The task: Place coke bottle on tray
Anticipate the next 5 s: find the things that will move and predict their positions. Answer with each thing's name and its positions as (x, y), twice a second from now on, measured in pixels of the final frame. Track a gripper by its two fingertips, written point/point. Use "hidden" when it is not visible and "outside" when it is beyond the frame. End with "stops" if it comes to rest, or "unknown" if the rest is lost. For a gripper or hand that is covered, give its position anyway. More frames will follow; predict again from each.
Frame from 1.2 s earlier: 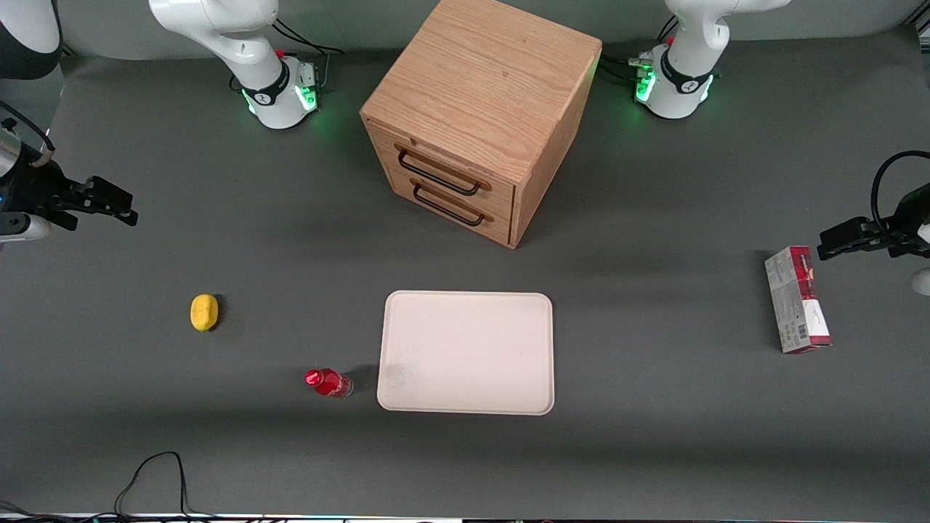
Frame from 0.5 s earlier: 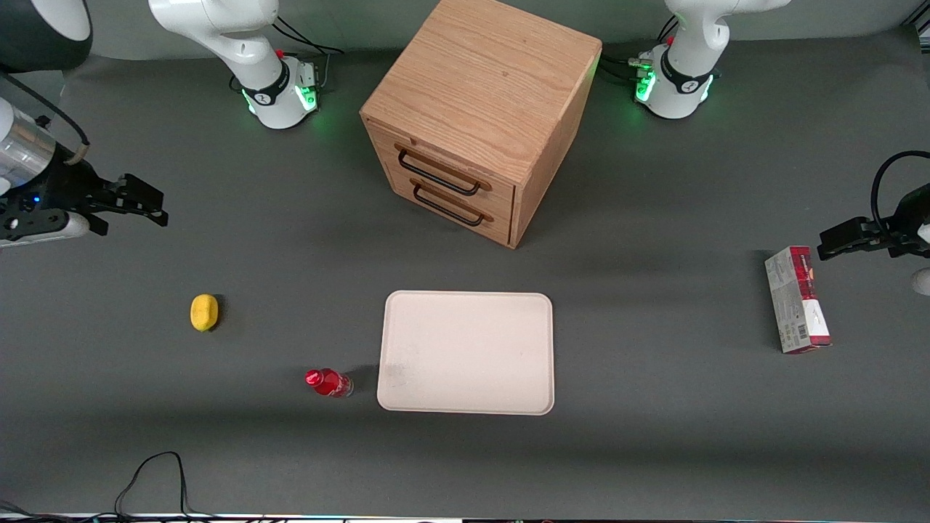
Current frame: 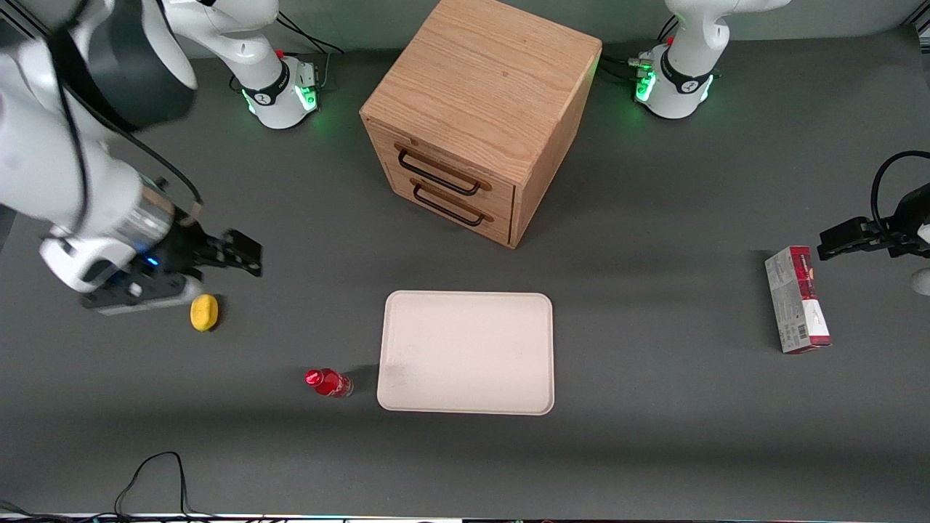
red coke bottle: (330, 382) (330, 382) (330, 383) (330, 386) (291, 373) (303, 339) (339, 330) (370, 354) (388, 370) (397, 374) (400, 375)
gripper: (203, 280)/(258, 272) (277, 350)/(324, 342) (296, 379)/(339, 371) (313, 381)/(333, 377) (290, 377)/(309, 374) (240, 325)/(264, 325) (321, 311)/(343, 312) (360, 352)/(379, 353) (376, 364)/(394, 365) (378, 367)/(398, 368) (358, 370)/(403, 370)

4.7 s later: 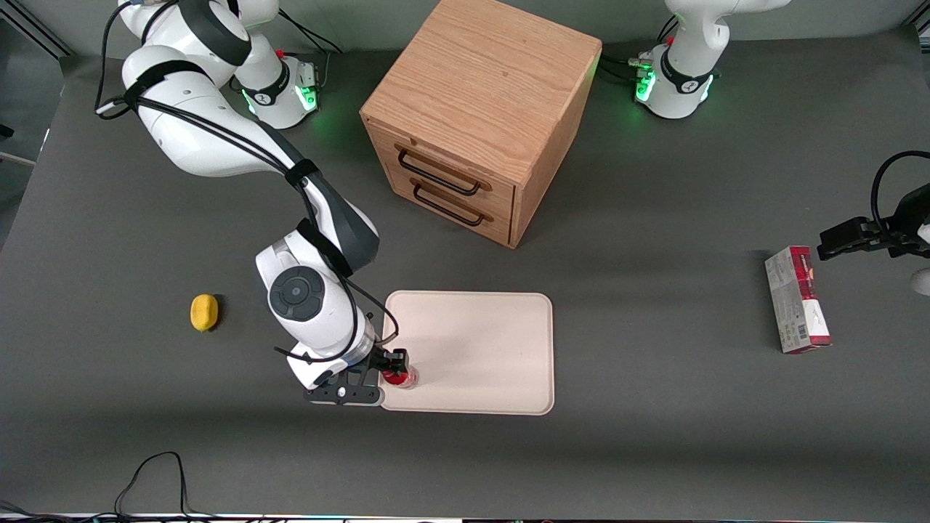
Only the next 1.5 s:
gripper: (369, 371)/(398, 372) (344, 353)/(392, 352) (203, 297)/(258, 293) (110, 228)/(164, 226)

